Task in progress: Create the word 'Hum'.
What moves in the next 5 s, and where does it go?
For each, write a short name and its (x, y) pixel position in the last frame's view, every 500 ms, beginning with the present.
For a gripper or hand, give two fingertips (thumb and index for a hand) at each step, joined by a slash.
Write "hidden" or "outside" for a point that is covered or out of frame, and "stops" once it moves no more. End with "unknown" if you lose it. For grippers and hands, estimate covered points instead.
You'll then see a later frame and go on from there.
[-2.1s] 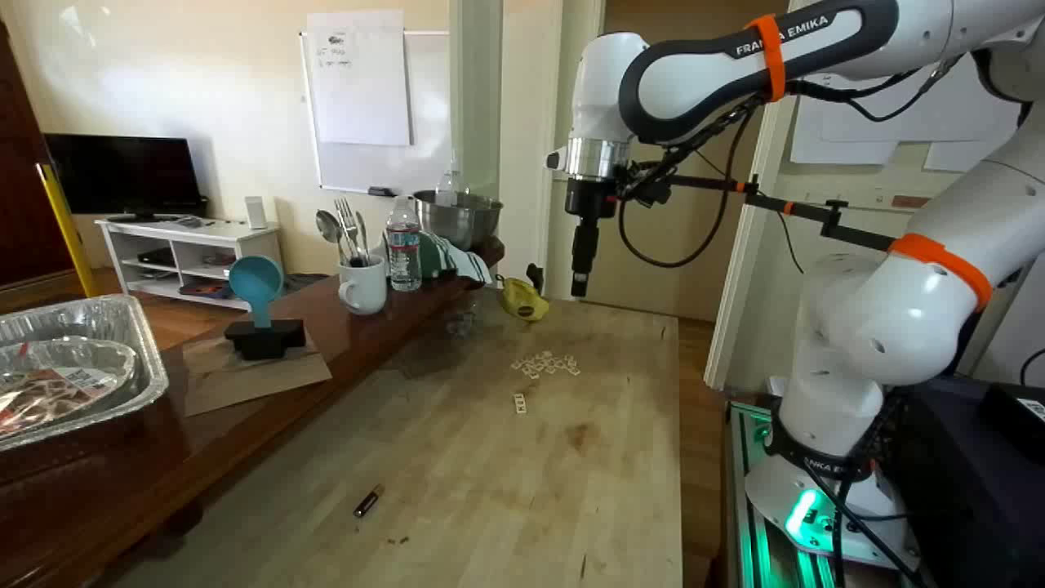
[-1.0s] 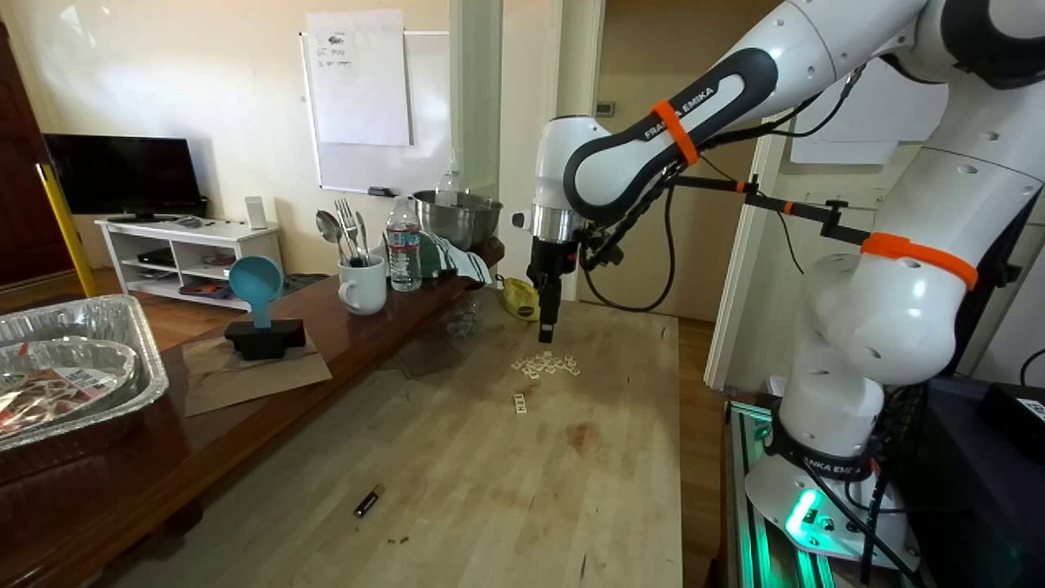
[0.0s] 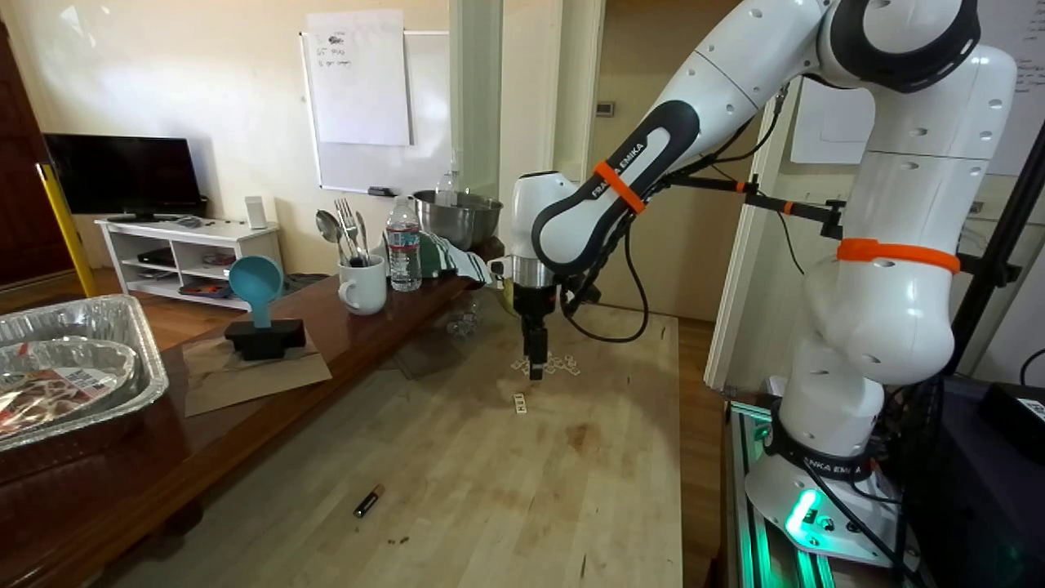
small white letter tile: (518, 395) (518, 395) (518, 395) (518, 395) (518, 395) (528, 392) (550, 380) stops
gripper: (529, 355)/(536, 378) (518, 373)/(522, 389) (518, 390)/(519, 391) (519, 392)/(519, 393) (519, 396)/(519, 396) (528, 389)/(528, 389) (553, 376)/(553, 376) (555, 359)/(555, 359) (546, 355)/(546, 355) (541, 368)/(541, 368) (536, 372)/(536, 372)

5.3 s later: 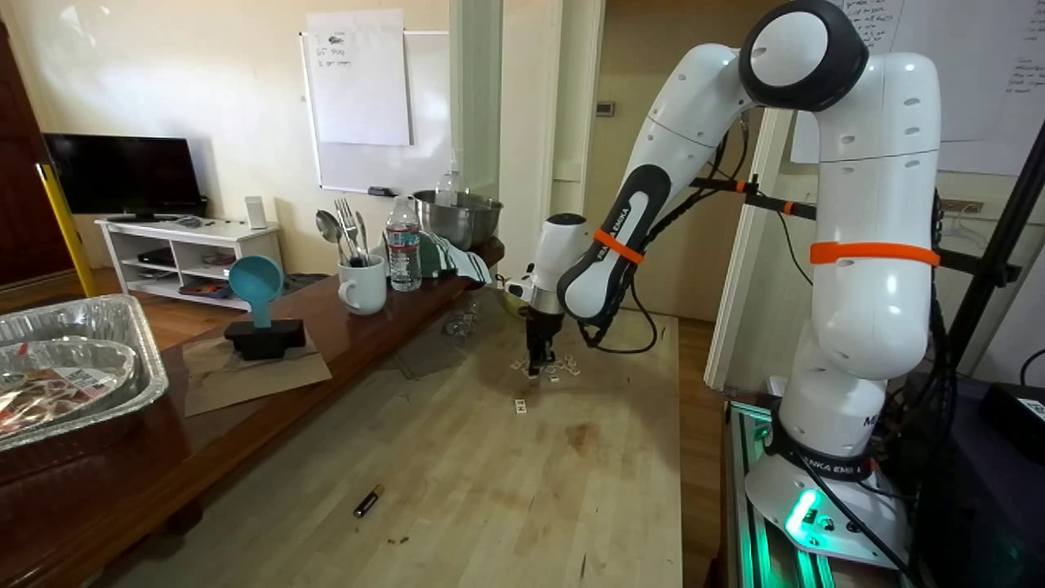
small white letter tile: (532, 377) (526, 382) (524, 385) (524, 390) stops
hand on the left: outside outside outside outside outside outside (684, 229)/(684, 235) outside outside outside (287, 249)/(288, 255)

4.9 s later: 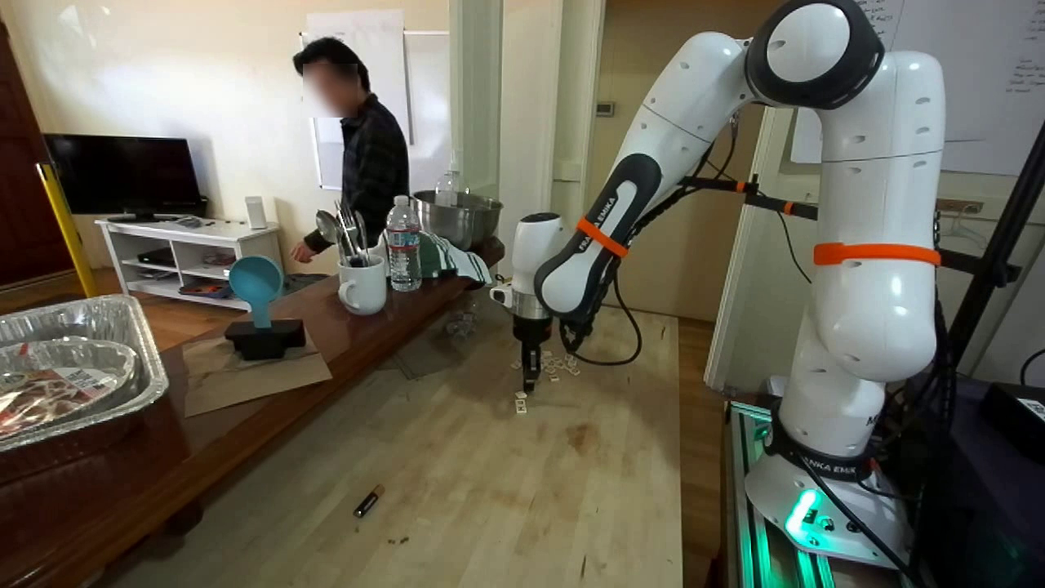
dark tablet computer: (297, 283) (297, 283) (297, 283) (295, 253) (292, 224) (251, 206) (251, 204) (253, 199) stops
hand on the left: (292, 255)/(297, 261) (276, 238)/(268, 241) (305, 276)/(296, 276) (294, 244)/(282, 247) (282, 212)/(269, 217) (245, 199)/(230, 203) (224, 199)/(225, 207) (239, 189)/(236, 195) (255, 178)/(247, 183) (270, 183)/(260, 188) (264, 176)/(257, 184)
hand on the right: outside (322, 269)/(323, 278) outside outside (317, 220)/(309, 234) (280, 203)/(270, 212) (271, 204)/(261, 211) (269, 203)/(255, 207) (266, 201)/(248, 203) (274, 201)/(256, 204) (274, 196)/(257, 199)

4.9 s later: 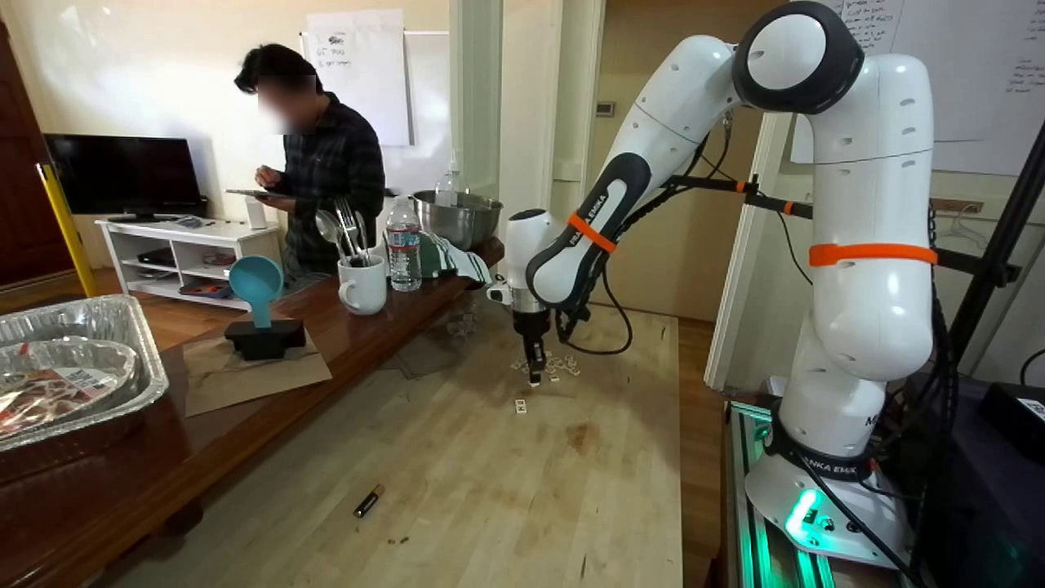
small white letter tile: (534, 384) (550, 381) (566, 378) stops
hand on the left: (264, 176)/(258, 185) (260, 176)/(254, 184) (255, 176)/(250, 183) (254, 174)/(247, 180) (253, 171)/(244, 176) (256, 170)/(246, 175) (250, 167)/(242, 174) stops
gripper: (535, 380)/(535, 380) (556, 377)/(556, 377) (570, 374)/(570, 374) (561, 367)/(561, 367) (558, 362)/(558, 363) (561, 362)/(561, 362) (565, 363)/(565, 363) (566, 360)/(566, 360) (561, 359)/(561, 359) stops

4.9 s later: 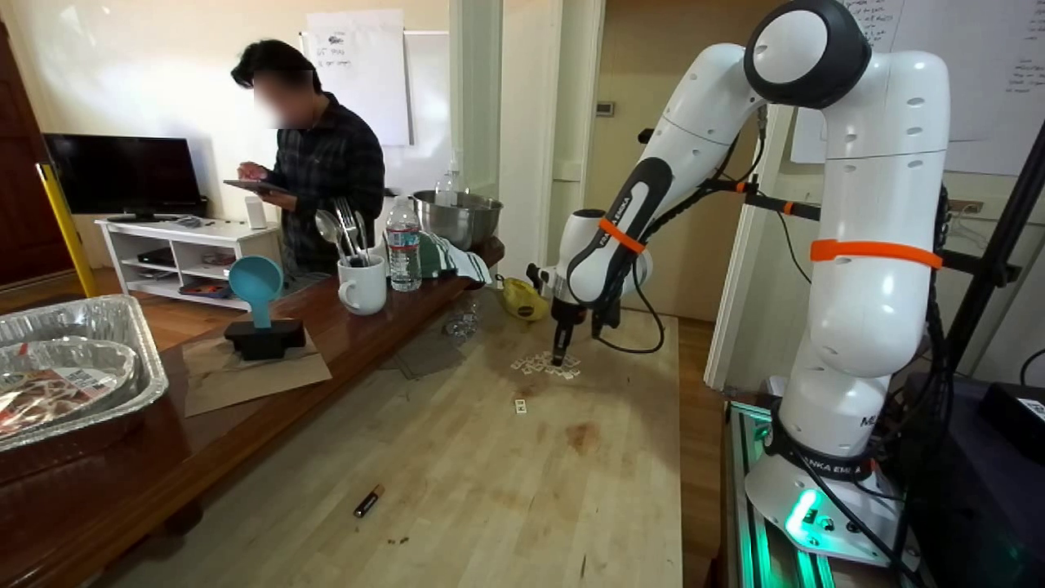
small white letter tile: (557, 366) (558, 367) (567, 370) (577, 373) (575, 380) (562, 389) (548, 392) (535, 392) (525, 396) stops
dark tablet computer: (258, 186) (256, 186) (258, 187) (260, 189) (287, 194) (327, 201) hidden (567, 206) hidden hidden hidden
hand on the left: (250, 172)/(240, 178) (244, 172)/(234, 178) (252, 172)/(244, 179) (262, 172)/(256, 179) (275, 172)/(274, 179) (289, 172)/(294, 178) outside outside outside outside outside
hand on the right: (276, 194)/(260, 196) (274, 193)/(258, 196) (276, 193)/(260, 197) (278, 194)/(262, 197) (308, 198)/(294, 202) (351, 203)/(340, 209) outside (557, 207)/(565, 214) outside outside outside
gripper: (557, 364)/(557, 364) (557, 365)/(557, 365) (572, 364)/(572, 364) (579, 367)/(579, 367) (575, 376)/(575, 376) (560, 387)/(561, 387) (545, 387)/(545, 387) (531, 386)/(531, 386) (522, 392)/(522, 392) stops

